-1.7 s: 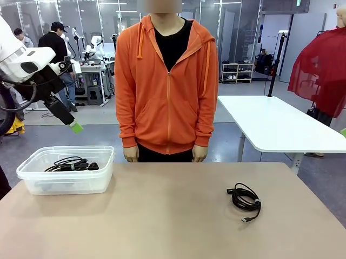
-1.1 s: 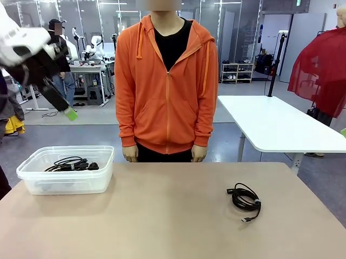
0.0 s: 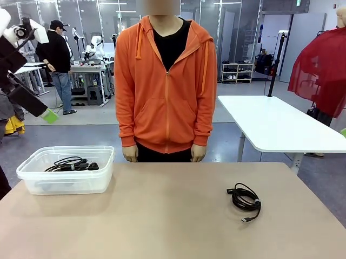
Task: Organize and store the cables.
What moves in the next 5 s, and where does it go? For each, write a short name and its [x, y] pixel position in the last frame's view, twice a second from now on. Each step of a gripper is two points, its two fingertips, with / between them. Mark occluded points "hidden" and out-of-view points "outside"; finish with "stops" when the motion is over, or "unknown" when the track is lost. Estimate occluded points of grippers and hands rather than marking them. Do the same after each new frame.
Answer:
robot's right gripper: outside/[345, 134] outside/[345, 134] outside/[339, 136] [312, 127]/[290, 134] [285, 130]/[262, 135] [283, 137]/[260, 141] [285, 138]/[261, 142] [284, 141]/[261, 144] [283, 160]/[260, 163] [284, 174]/[261, 176] [277, 187]/[254, 186]

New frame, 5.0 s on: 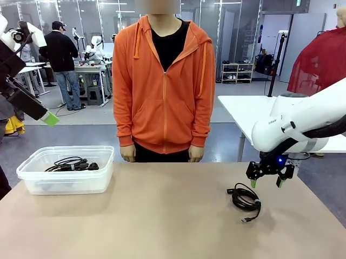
coiled black USB cable: [245, 200] [245, 200] [245, 200] [245, 200] [247, 201] [247, 200] [248, 192] [250, 175] [237, 169] [212, 171] [182, 180]
robot's right gripper: [277, 187]/[254, 186] [274, 194]/[251, 193] [273, 202]/[249, 201] [267, 206]/[251, 205] [261, 205]/[256, 205] [261, 204]/[257, 204] [261, 196]/[257, 196] [265, 174]/[261, 175] [260, 169]/[256, 169] [227, 169]/[223, 170] [197, 177]/[192, 177]

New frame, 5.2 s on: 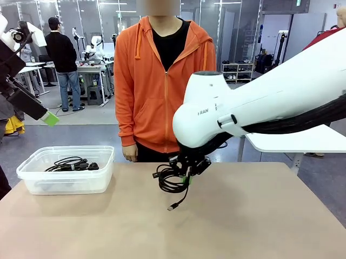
coiled black USB cable: [172, 182] [163, 196] [162, 204] [163, 208] [164, 211] stops
robot's left gripper: [53, 121]/[39, 105] [53, 121]/[39, 105] [53, 121]/[39, 105] [53, 121]/[39, 105] [53, 121]/[39, 105] [53, 121]/[39, 105] [53, 121]/[39, 105] [53, 122]/[38, 105] [77, 131]/[51, 122] [111, 143]/[84, 133] [157, 154]/[131, 144]
robot's right gripper: [189, 181]/[184, 181] [175, 195]/[171, 195] [175, 207]/[171, 207] [181, 207]/[167, 207] [184, 206]/[165, 206] [188, 204]/[163, 204] [188, 204]/[163, 204] [190, 198]/[166, 200] [218, 174]/[195, 176] [276, 162]/[251, 163] [317, 158]/[289, 158]

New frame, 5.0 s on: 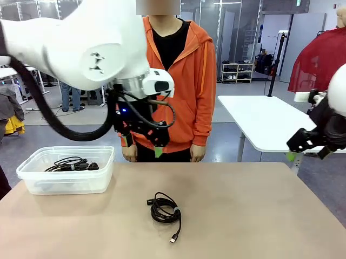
robot's left gripper: [157, 154]/[131, 144] [175, 153]/[151, 144] [178, 152]/[154, 143] [178, 152]/[154, 143] [184, 156]/[157, 152] [193, 168]/[166, 173] [193, 179]/[167, 184] [191, 191]/[167, 196] [193, 202]/[169, 208] [195, 205]/[172, 211] [190, 209]/[175, 212]
robot's right gripper: [317, 158]/[289, 158] [334, 159]/[304, 157] stops

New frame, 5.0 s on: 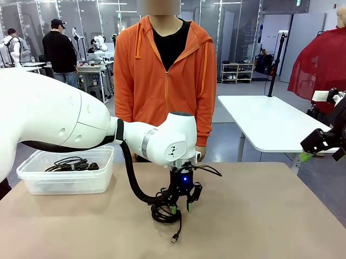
coiled black USB cable: [165, 212] [167, 212] [165, 205] [164, 193] [165, 178] [166, 179] [146, 158] [90, 137] [60, 130] [57, 137] [59, 140]
robot's left gripper: [190, 209]/[175, 212] [182, 211]/[179, 212] [182, 210]/[179, 210] [179, 184]/[176, 183] [182, 178]/[179, 178] [183, 179]/[179, 178] [164, 161]/[161, 160] [106, 132]/[102, 132] [75, 129]/[72, 129] [73, 137]/[70, 137] [74, 139]/[71, 139]

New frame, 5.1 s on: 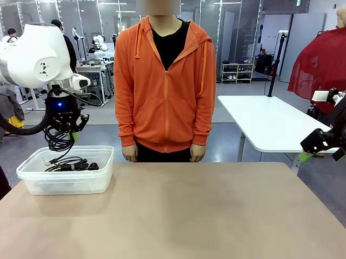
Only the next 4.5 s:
coiled black USB cable: [59, 140] [62, 139] [69, 146] [74, 156] [77, 160] [83, 163] [86, 164] stops
robot's left gripper: [75, 139]/[71, 139] [76, 139]/[73, 139] [82, 145]/[79, 145] [87, 155]/[83, 154] [92, 163]/[76, 162] [98, 155]/[79, 155] [102, 154]/[78, 155] stops

